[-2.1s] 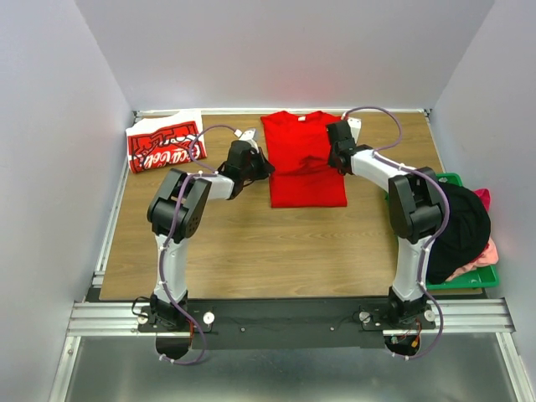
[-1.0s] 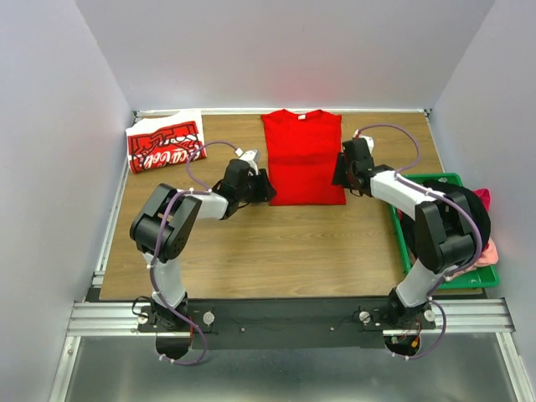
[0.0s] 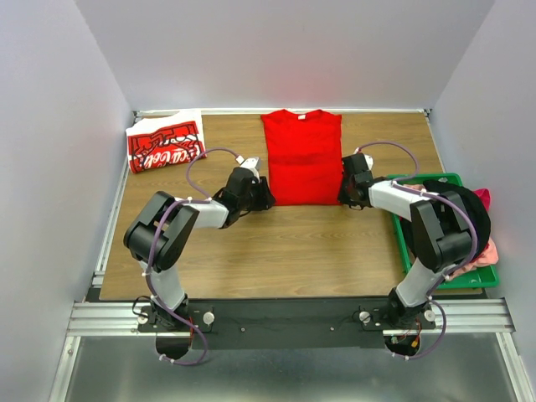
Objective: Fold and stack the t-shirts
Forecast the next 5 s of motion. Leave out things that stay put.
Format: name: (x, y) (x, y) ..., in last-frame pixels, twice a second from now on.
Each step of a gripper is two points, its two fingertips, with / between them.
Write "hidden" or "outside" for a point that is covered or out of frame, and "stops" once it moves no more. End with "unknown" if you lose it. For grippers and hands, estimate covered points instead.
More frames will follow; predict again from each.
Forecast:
plain red t-shirt: (303, 157) (303, 157) (303, 157) (307, 166) (301, 187) (295, 200) (299, 194) (302, 192) (302, 189) stops
robot's left gripper: (267, 199)/(275, 199) (270, 202)/(274, 202) (274, 201)/(274, 201) (269, 203)/(269, 203) (265, 217)/(265, 217) (259, 219)/(259, 219) (269, 205)/(269, 205) (263, 187)/(263, 187) (261, 181)/(261, 181) (248, 175)/(260, 174) (244, 189)/(257, 188)
robot's right gripper: (342, 199)/(344, 200) (341, 199)/(343, 199) (342, 199)/(342, 199) (347, 207)/(347, 207) (346, 220)/(346, 220) (351, 211)/(351, 211) (352, 178)/(352, 178) (345, 157)/(345, 157) (334, 150)/(334, 150) (319, 145)/(336, 145) (312, 166)/(329, 165)

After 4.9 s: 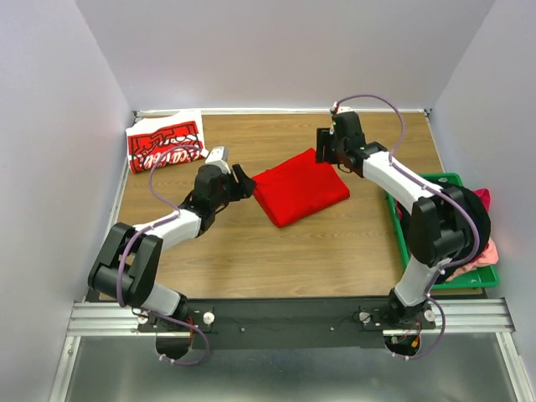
plain red t-shirt: (300, 188) (300, 188) (299, 187) (299, 187) (298, 186) (296, 186) (287, 177) (269, 165) (237, 149) (210, 132) (189, 120)
robot's left gripper: (242, 184)/(256, 183) (253, 199)/(265, 198) (257, 209)/(270, 206) (264, 205)/(276, 201) (270, 201)/(280, 196) (275, 197)/(276, 196) (270, 183)/(270, 183) (245, 154)/(245, 154) (213, 133)/(213, 133) (190, 110)/(190, 110) (175, 101)/(175, 101)
robot's right gripper: (316, 156)/(333, 156) (304, 189)/(320, 188) (303, 194)/(318, 193) (303, 194)/(318, 192) (301, 195)/(316, 193) (299, 200)/(313, 198) (300, 206)/(315, 203) (305, 205)/(321, 203) (306, 206)/(322, 204) stops

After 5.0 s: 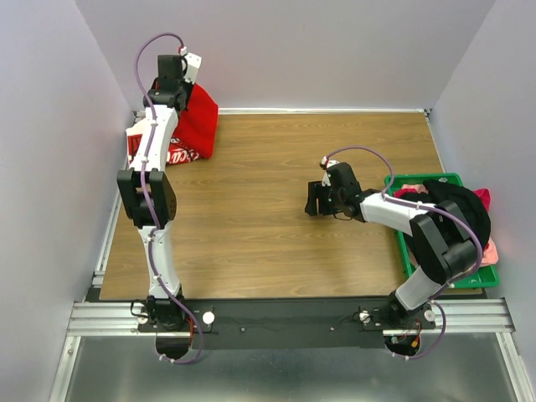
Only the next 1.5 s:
plain red t-shirt: (189, 120) (181, 126) (176, 134) (172, 134)
robot's left gripper: (175, 101)/(175, 101) (161, 111)/(161, 111) (134, 125)/(153, 125) (167, 130)/(188, 127)
robot's right gripper: (306, 210)/(322, 208) (306, 210)/(322, 208) (307, 209)/(324, 207) (317, 195)/(335, 193)

